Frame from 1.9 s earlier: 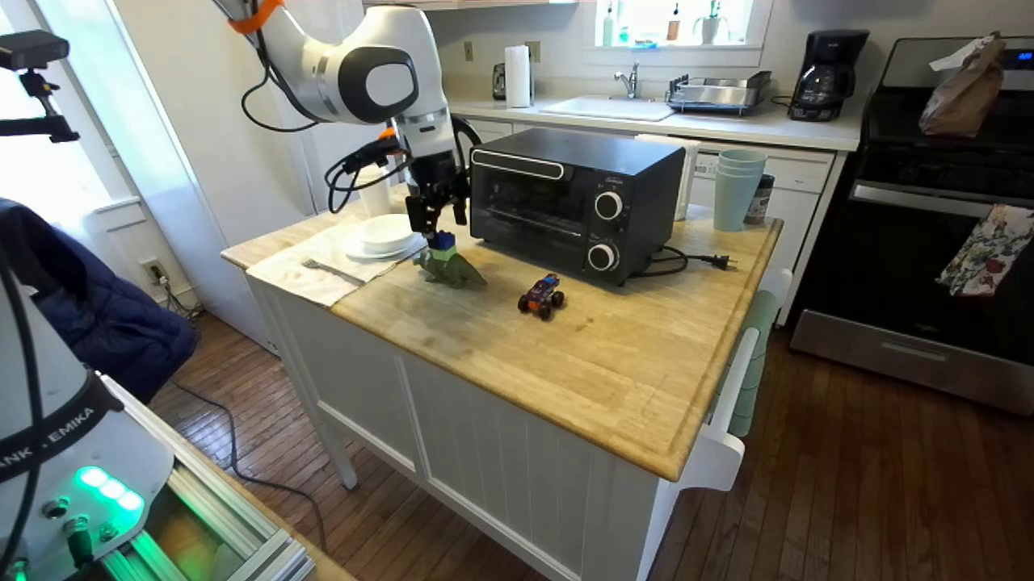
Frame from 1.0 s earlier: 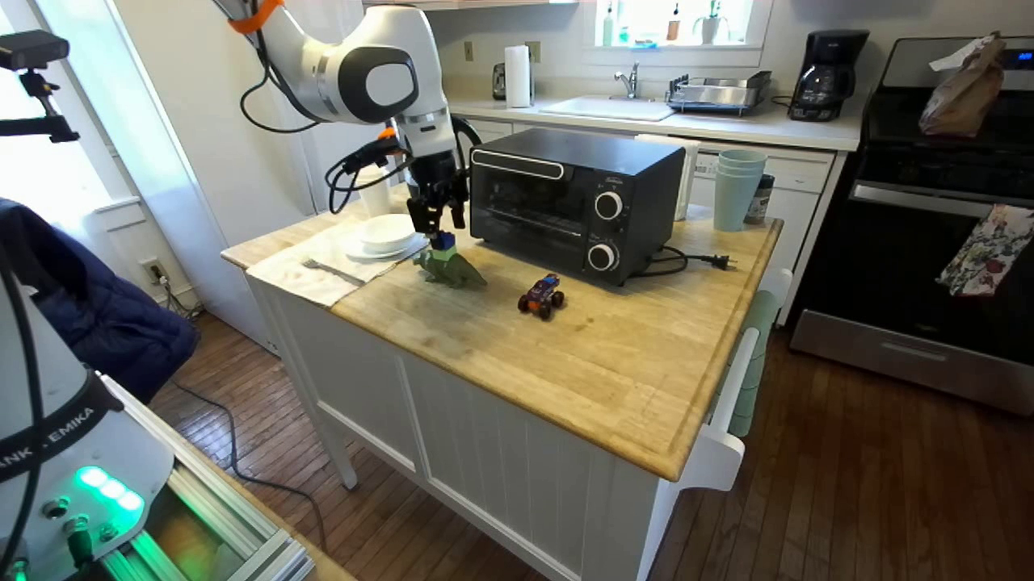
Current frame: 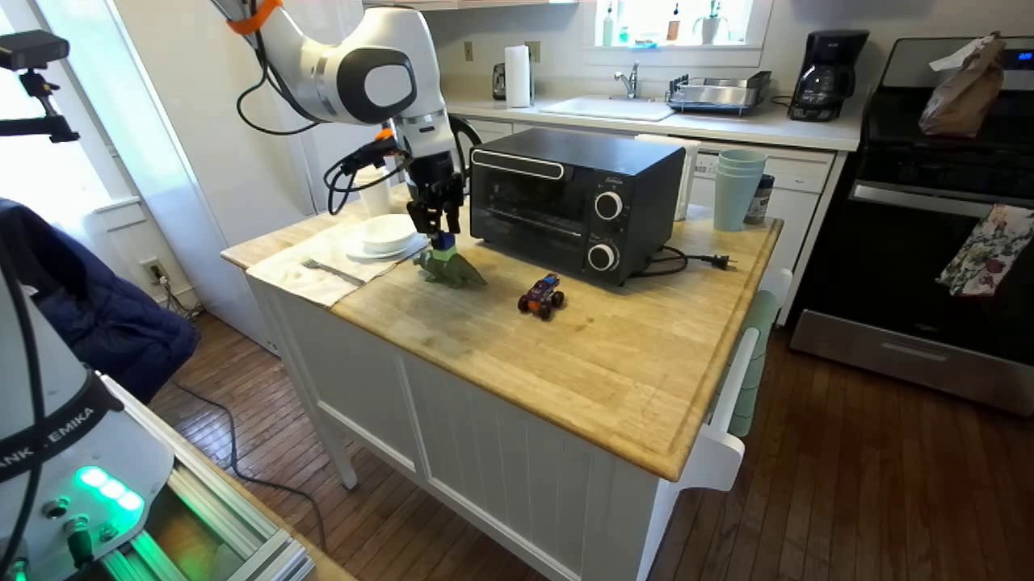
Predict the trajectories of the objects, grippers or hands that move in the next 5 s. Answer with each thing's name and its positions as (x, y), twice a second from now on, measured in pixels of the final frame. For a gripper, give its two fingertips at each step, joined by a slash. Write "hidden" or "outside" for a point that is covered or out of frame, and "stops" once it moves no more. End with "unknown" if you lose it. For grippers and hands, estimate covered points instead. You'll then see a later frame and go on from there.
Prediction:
gripper: (440, 247)/(455, 232) (444, 246)/(453, 237) (446, 245)/(454, 235) (445, 246)/(453, 237) (444, 246)/(452, 237) (441, 246)/(450, 237) (441, 247)/(450, 238) (436, 255)/(453, 239) (431, 256)/(454, 234) (434, 239)/(456, 216) (440, 222)/(448, 200)

